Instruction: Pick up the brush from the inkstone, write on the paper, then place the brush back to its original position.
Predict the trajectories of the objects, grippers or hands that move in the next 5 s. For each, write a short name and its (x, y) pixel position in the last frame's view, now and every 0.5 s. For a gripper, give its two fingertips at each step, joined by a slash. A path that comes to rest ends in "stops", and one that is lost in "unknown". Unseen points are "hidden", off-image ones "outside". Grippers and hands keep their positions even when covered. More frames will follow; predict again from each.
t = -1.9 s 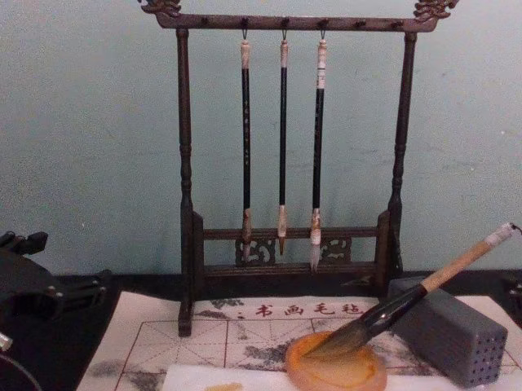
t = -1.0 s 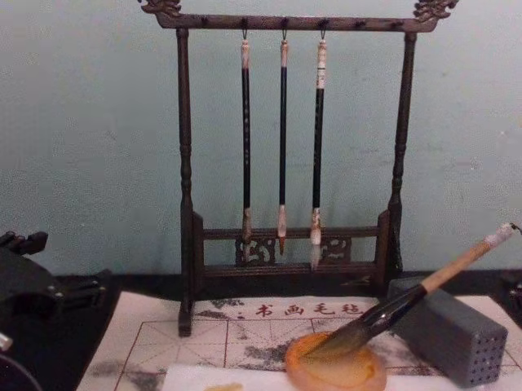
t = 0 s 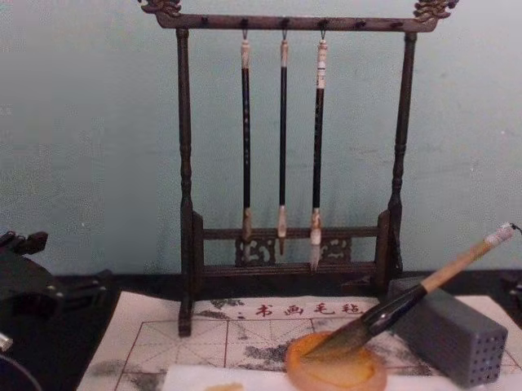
right gripper: (504, 287)/(520, 281) (504, 287)/(520, 281) (501, 287)/(520, 282) (493, 286)/(520, 284) (483, 261)/(520, 285) (470, 242)/(514, 288) (453, 232)/(498, 283) (441, 226)/(481, 277) (434, 224)/(473, 275) (434, 226)/(470, 272) (435, 230)/(467, 268)

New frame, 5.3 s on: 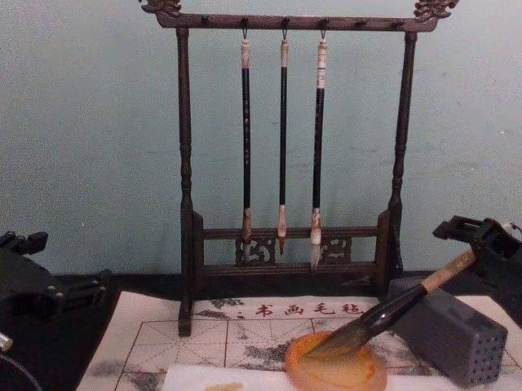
large calligraphy brush with wooden handle: (408, 296) (407, 294) (406, 292) (409, 271) (412, 250) (407, 236) (397, 227) (379, 220) (338, 237) (307, 258) (291, 273)
right gripper: (436, 232)/(466, 266) (443, 239)/(460, 256) (446, 243)/(458, 254) (446, 217)/(457, 228) (445, 191)/(457, 201) (436, 173)/(447, 182) (420, 161)/(432, 168) (397, 151)/(409, 157) (354, 162)/(367, 166) (320, 180)/(334, 182) (300, 196)/(315, 197)

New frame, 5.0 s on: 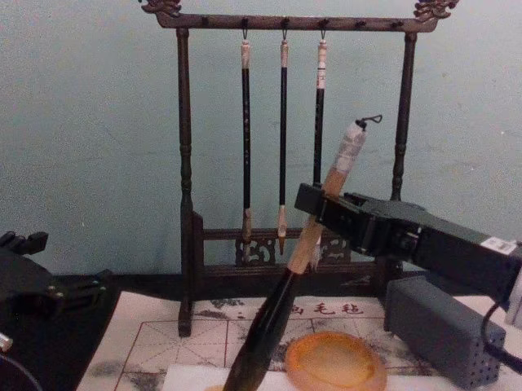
large calligraphy brush with wooden handle: (291, 273) (285, 285) (283, 287) (280, 289) (280, 292) (282, 294) (291, 293) (306, 289) (317, 285) (324, 281) (332, 276)
right gripper: (300, 196)/(315, 197) (293, 209)/(308, 207) (289, 210)/(305, 208) (285, 212)/(301, 210) (283, 220)/(299, 217) (286, 223)/(302, 220) (295, 223)/(310, 220) (309, 220)/(324, 218) (320, 216)/(335, 215) (328, 212)/(343, 211) (336, 209)/(351, 208)

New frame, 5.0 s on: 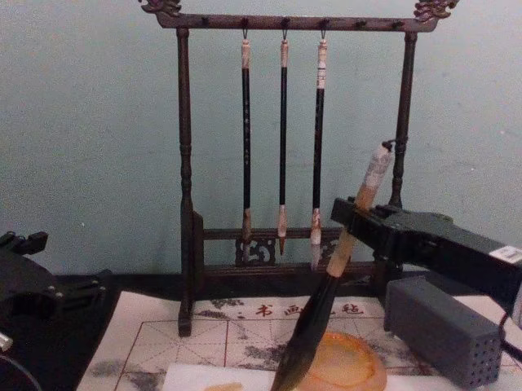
large calligraphy brush with wooden handle: (332, 276) (362, 224) (403, 211) (422, 230) (416, 257) (407, 273) (408, 281) (407, 285) (407, 290) (409, 293) (409, 293)
right gripper: (336, 209)/(351, 208) (374, 157)/(387, 161) (424, 146)/(435, 153) (449, 168)/(460, 176) (448, 197)/(459, 207) (441, 215)/(453, 226) (442, 225)/(454, 235) (442, 230)/(454, 240) (445, 236)/(456, 247) (447, 241)/(459, 252) (448, 242)/(459, 253)

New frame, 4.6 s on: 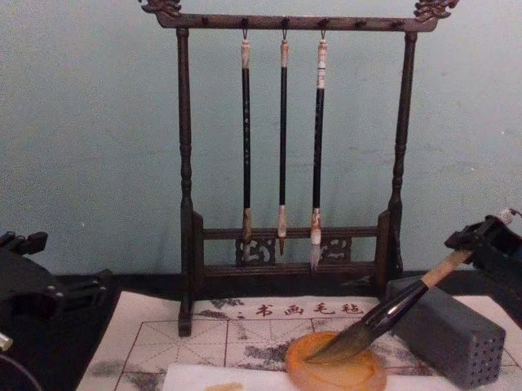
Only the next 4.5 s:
right gripper: (448, 242)/(459, 253) (448, 242)/(459, 253) (443, 235)/(465, 261) (437, 228)/(470, 269) (436, 225)/(478, 276) (448, 238)/(494, 280) (461, 252)/(511, 283) (438, 296)/(500, 291) (436, 307)/(499, 292) (436, 306)/(499, 292)

